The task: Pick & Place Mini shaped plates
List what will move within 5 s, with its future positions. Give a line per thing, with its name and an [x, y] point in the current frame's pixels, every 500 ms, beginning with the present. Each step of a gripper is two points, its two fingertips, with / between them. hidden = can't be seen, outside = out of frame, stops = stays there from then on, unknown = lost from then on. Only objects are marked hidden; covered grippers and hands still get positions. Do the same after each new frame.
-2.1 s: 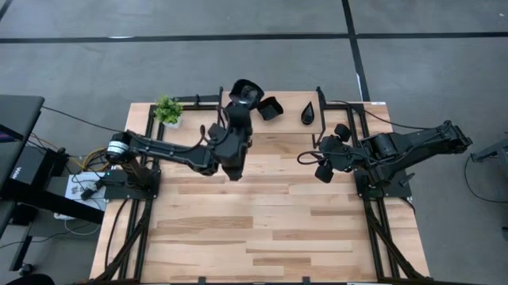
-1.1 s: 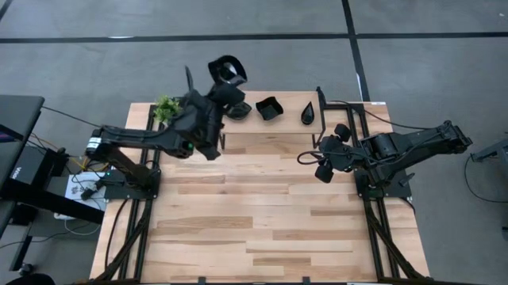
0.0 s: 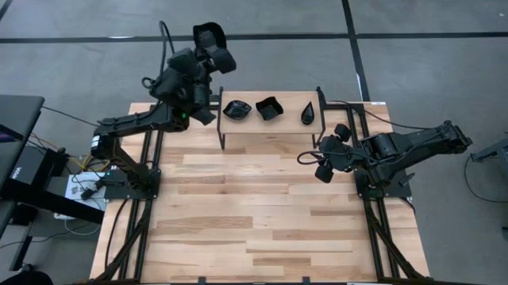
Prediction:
black leaf-shaped mini plate: [210, 39] [225, 61] [233, 75] [238, 68] [243, 61] [247, 56] [246, 61] [240, 61] [245, 67] [244, 59] [244, 55]
robot's left gripper: [197, 45]/[198, 45] [212, 63]/[213, 63] [220, 77]/[221, 77] [230, 100]/[231, 100] [228, 69]/[228, 69] [233, 53]/[233, 53] [232, 56]/[233, 56] [228, 49]/[228, 49] [237, 60]/[238, 61] [232, 51]/[232, 51] [235, 64]/[235, 63]

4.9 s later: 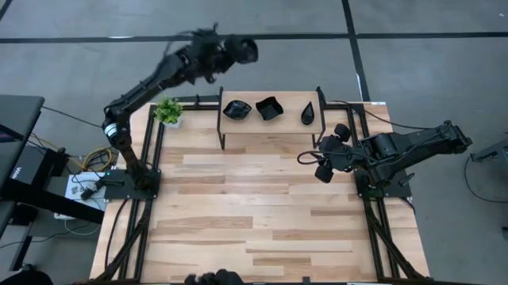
black leaf-shaped mini plate: [244, 52] [243, 67] [243, 79] [246, 81] [246, 92] [240, 99] [239, 102] stops
robot's left gripper: [237, 56]/[237, 56] [238, 78]/[238, 78] [236, 88]/[236, 88] [236, 88]/[236, 87] [242, 102]/[242, 102] [241, 107]/[241, 106] [227, 108]/[227, 108] [233, 112]/[233, 111] stops

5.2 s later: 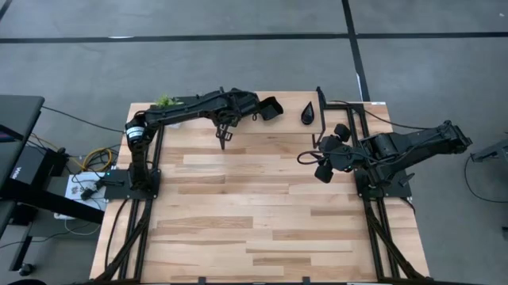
robot's left gripper: [234, 115]/[234, 115] [234, 115]/[234, 115] [234, 114]/[234, 114] [233, 114]/[234, 114] [232, 114]/[233, 112] [233, 116]/[234, 113] [234, 119]/[235, 114] [217, 107]/[220, 104] [191, 117]/[194, 114] [168, 108]/[172, 107] [172, 110]/[176, 111]
robot's right gripper: [311, 154]/[315, 145] [311, 154]/[315, 145] [311, 154]/[315, 145] [311, 154]/[315, 145] [311, 154]/[315, 145] [311, 154]/[315, 145] [311, 154]/[315, 145] [310, 154]/[315, 145] [310, 153]/[314, 145] [310, 153]/[314, 145] [319, 163]/[318, 153]

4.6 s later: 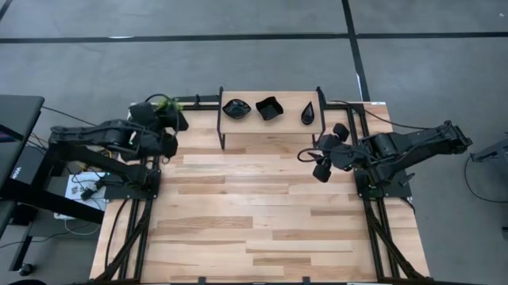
robot's left gripper: [168, 105]/[173, 105] [173, 114]/[177, 115] [206, 140]/[209, 144] [179, 150]/[176, 156] [174, 157]/[172, 163] [190, 155]/[189, 160] [187, 156]/[185, 160] [192, 158]/[191, 163] stops
robot's right gripper: [309, 153]/[313, 144] [324, 161]/[323, 150] [338, 153]/[336, 143] [354, 164]/[348, 154] [366, 166]/[359, 157] [355, 175]/[348, 166] [342, 183]/[336, 173] [333, 188]/[327, 179] [325, 188]/[321, 179] [327, 190]/[323, 179] [329, 192]/[323, 183]

